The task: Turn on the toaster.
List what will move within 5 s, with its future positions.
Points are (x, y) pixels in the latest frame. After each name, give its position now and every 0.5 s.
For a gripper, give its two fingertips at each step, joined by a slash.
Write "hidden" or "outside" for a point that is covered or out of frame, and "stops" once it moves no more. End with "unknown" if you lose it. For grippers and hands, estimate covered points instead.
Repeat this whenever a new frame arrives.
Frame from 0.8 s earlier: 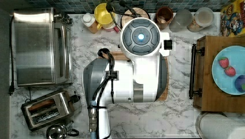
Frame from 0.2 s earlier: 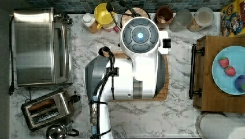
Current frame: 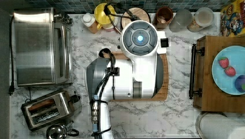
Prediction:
gripper: (136, 50)/(133, 47) (127, 58)/(124, 57) (106, 78)/(103, 78) (87, 87)/(84, 87) (87, 93)/(84, 93) (88, 96)/(84, 97) (82, 97)/(79, 98) (79, 99)/(76, 100) (78, 96)/(75, 97) stops

